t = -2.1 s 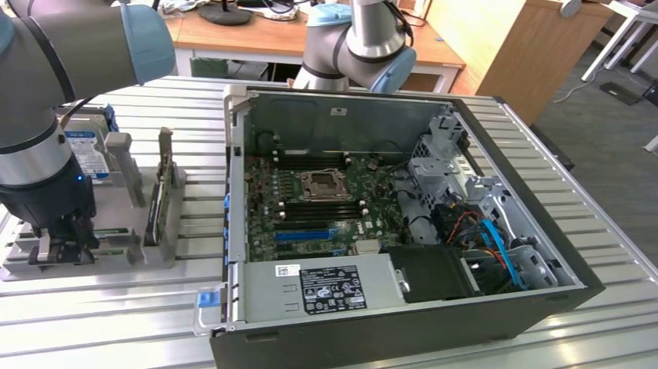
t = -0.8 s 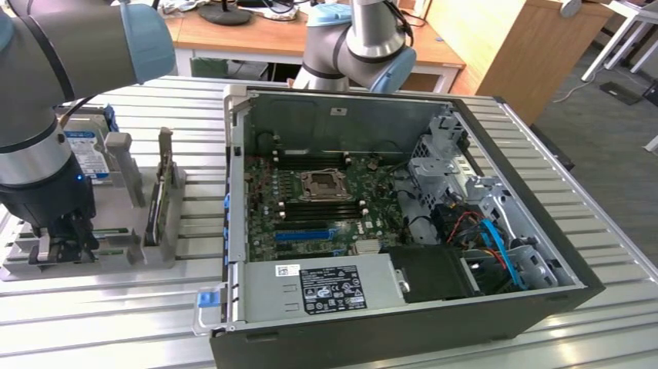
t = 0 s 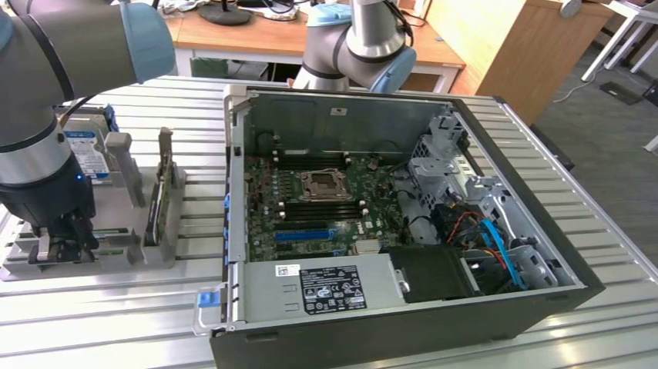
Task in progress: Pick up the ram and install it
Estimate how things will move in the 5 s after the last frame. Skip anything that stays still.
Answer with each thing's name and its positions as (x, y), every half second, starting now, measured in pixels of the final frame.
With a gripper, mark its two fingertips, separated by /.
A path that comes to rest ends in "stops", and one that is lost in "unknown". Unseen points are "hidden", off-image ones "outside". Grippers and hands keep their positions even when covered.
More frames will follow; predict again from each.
gripper: (83, 262)/(88, 248) (84, 261)/(88, 249) (84, 259)/(87, 250) (85, 258)/(87, 252) (85, 257)/(86, 253) (85, 256)/(86, 253) (85, 256)/(86, 253) (85, 256)/(86, 253) (84, 255)/(86, 252) (82, 252)/(83, 249) (80, 248)/(81, 245)

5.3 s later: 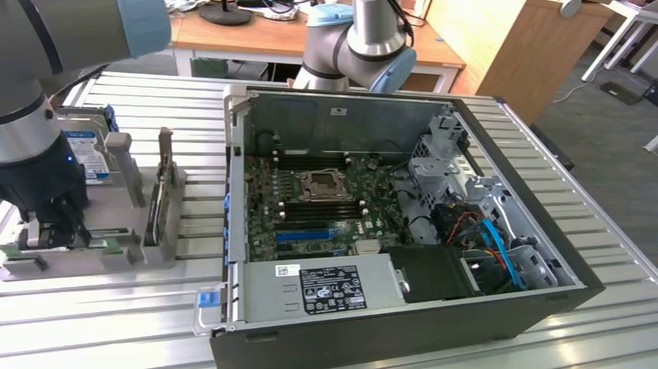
green RAM stick: (58, 246) (54, 241) (50, 235) (45, 228) (40, 219) (34, 210) (29, 201) (22, 190) (15, 178) (7, 164) (3, 154)
gripper: (78, 245)/(79, 242) (74, 240)/(75, 237) (70, 234)/(71, 231) (66, 227)/(67, 224) (60, 219)/(61, 216) (54, 210)/(56, 207) (48, 201)/(50, 198) (41, 190)/(43, 187) (34, 178)/(36, 175) (25, 163)/(27, 160) (18, 153)/(20, 150)

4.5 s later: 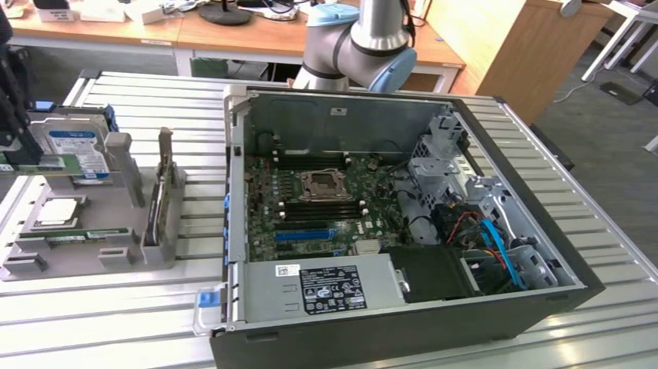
green RAM stick: (7, 164) (3, 154) (1, 145) (0, 137) (0, 129) (0, 129) (5, 129) (14, 129) (34, 130) (54, 130) (75, 131)
gripper: (25, 163)/(27, 160) (18, 153)/(20, 150) (13, 143)/(15, 140) (8, 135)/(10, 132) (3, 127)/(5, 124) (6, 127)/(9, 124) (18, 127)/(20, 124) (30, 127)/(32, 124) (51, 128)/(53, 125) (73, 128)/(75, 125) (97, 129)/(98, 126)

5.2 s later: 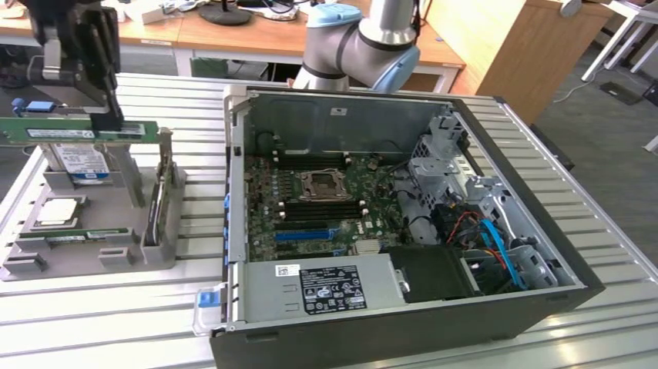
green RAM stick: (83, 131) (100, 132) (117, 132) (134, 132) (147, 132) (158, 132) (167, 133) (183, 133) (204, 133) (225, 134) (247, 134)
gripper: (107, 129)/(108, 126) (124, 129)/(126, 126) (142, 130)/(143, 127) (160, 130)/(161, 127) (173, 131)/(175, 127) (185, 131)/(186, 128) (194, 131)/(195, 128) (209, 132)/(210, 129) (228, 132)/(229, 129) (251, 133)/(251, 130) (273, 133)/(273, 130)

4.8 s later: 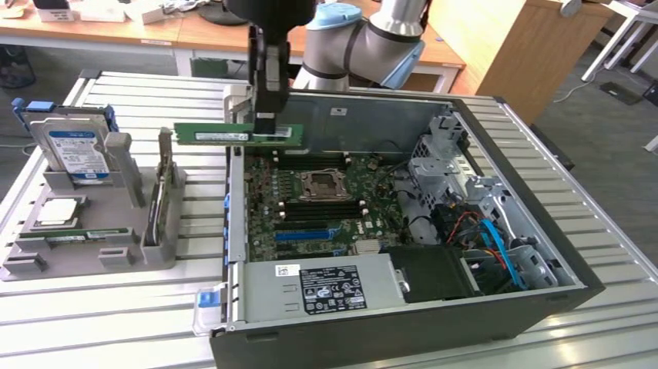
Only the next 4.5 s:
green RAM stick: (239, 134) (260, 135) (281, 135) (299, 136) (323, 136) (337, 137) (348, 137) (350, 136) (348, 135) (347, 131)
gripper: (264, 133)/(264, 130) (285, 134)/(285, 131) (306, 134)/(306, 131) (324, 135)/(324, 132) (347, 135)/(347, 132) (362, 135)/(362, 132) (373, 135)/(373, 132) stops

